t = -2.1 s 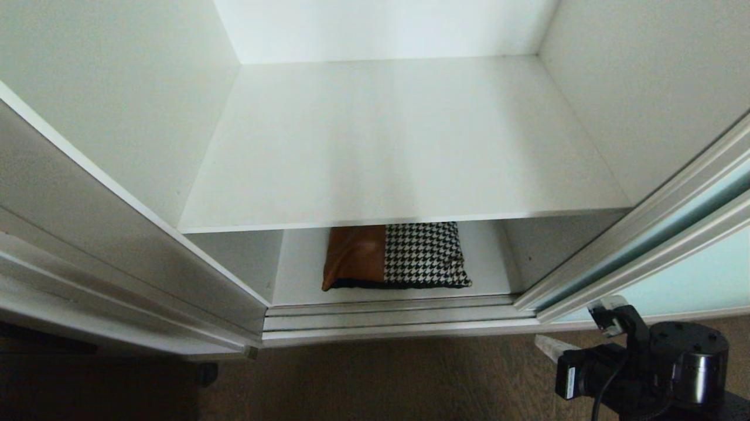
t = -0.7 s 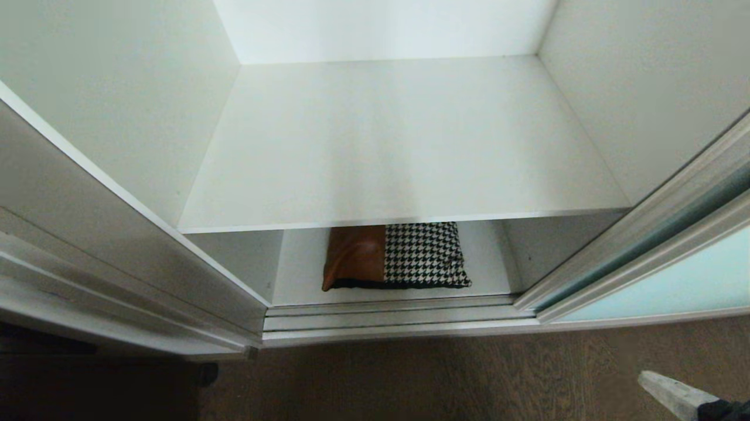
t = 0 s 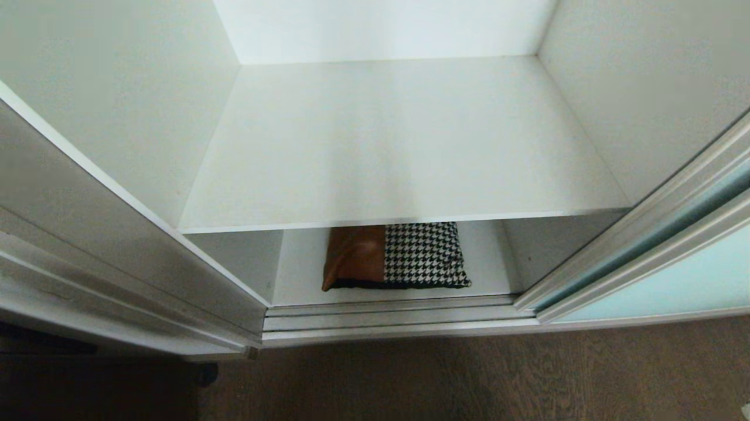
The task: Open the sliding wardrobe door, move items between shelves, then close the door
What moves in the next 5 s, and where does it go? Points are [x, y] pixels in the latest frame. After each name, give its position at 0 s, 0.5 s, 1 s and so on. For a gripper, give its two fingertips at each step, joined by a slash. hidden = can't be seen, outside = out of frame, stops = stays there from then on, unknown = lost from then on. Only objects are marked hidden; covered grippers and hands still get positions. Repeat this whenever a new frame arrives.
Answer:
light blue sliding wardrobe door: [683, 274] [683, 274] [683, 274] [683, 274] [682, 270] [677, 222] [672, 175] [671, 167] stops

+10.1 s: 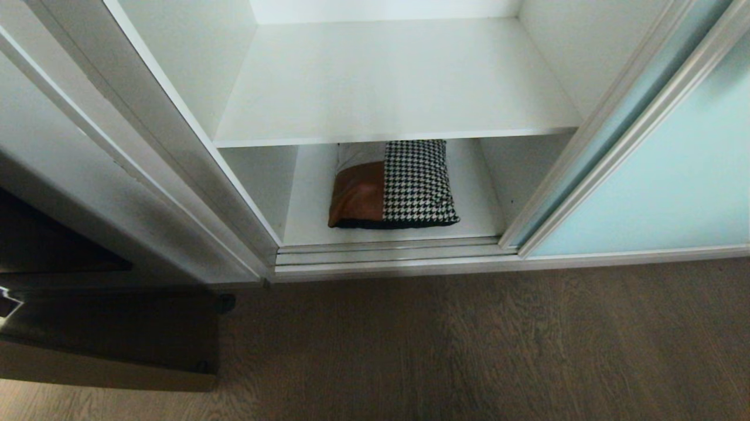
light blue sliding wardrobe door: [671, 167] [671, 167] [671, 167] [671, 167] [671, 167] [671, 167] [670, 165] [669, 164] [657, 155] [643, 147] [630, 139]
robot's right gripper: outside outside [727, 95]/[727, 97] [736, 97]/[736, 98] [720, 109]/[720, 110] [694, 115]/[694, 116] [684, 112]/[684, 113] [667, 113]/[667, 114] [628, 116]/[628, 117] [556, 124]/[557, 125] [608, 100]/[608, 101]

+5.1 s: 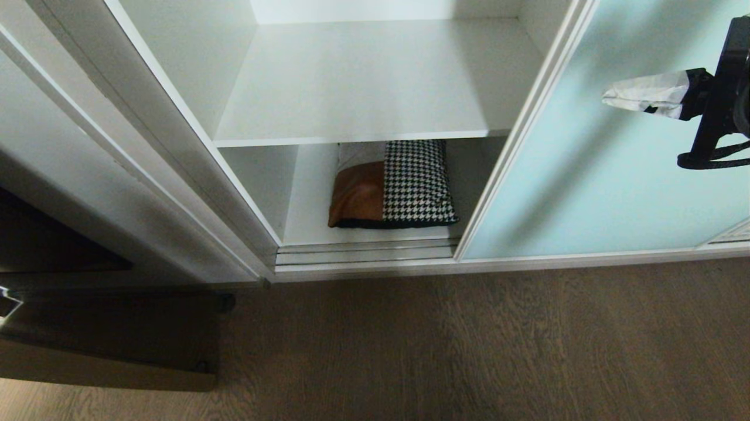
robot's right gripper: [612, 98]/[612, 99] [599, 101]/[599, 102] [566, 114]/[566, 115] [548, 122]/[548, 123] [547, 121]/[548, 122] [539, 126]/[539, 127] [519, 129]/[519, 130] [527, 125]/[527, 126] [558, 109]/[558, 111] [554, 115]/[554, 116] [540, 119]/[540, 120]

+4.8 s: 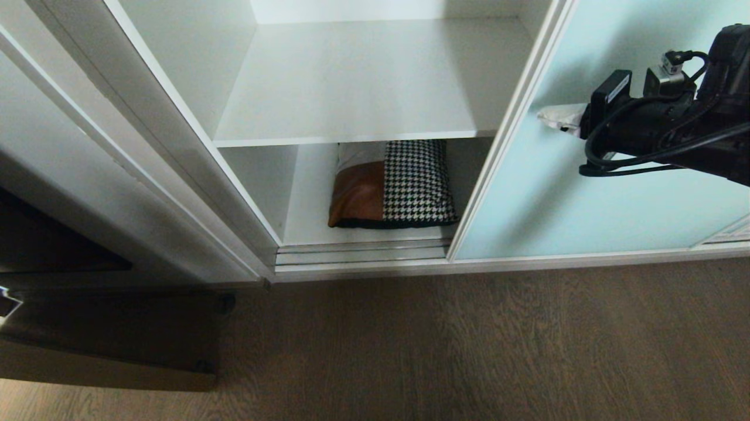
light blue sliding wardrobe door: [621, 136] [621, 136] [621, 136] [621, 136] [621, 136] [619, 135] [609, 132] [590, 130] [568, 127] [547, 124] [531, 121]
robot's right gripper: [546, 117]/[546, 118] [533, 121]/[533, 122] [536, 122]/[536, 123] [541, 119]/[542, 120] [532, 125]/[533, 126] [522, 128]/[522, 129] [504, 128]/[505, 129] [462, 128]/[462, 129] [402, 145]/[403, 146] [446, 133]/[447, 135] [704, 176]/[704, 177]

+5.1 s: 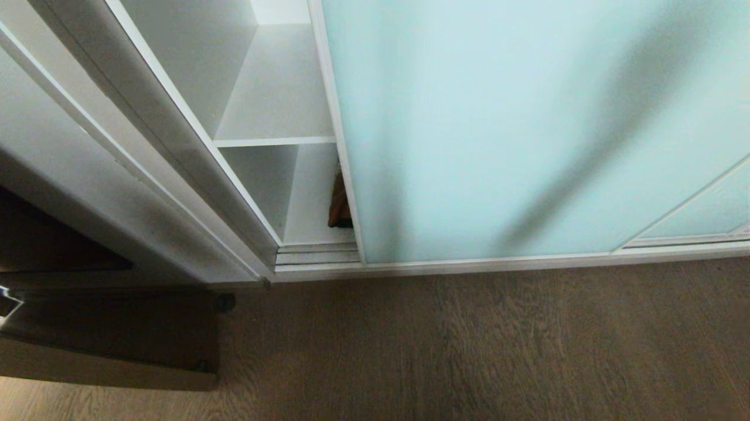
robot's left gripper: outside outside outside outside outside outside outside [15, 115]/[15, 115] [260, 106]/[261, 106] [324, 128]/[325, 127] [344, 143]/[345, 143]

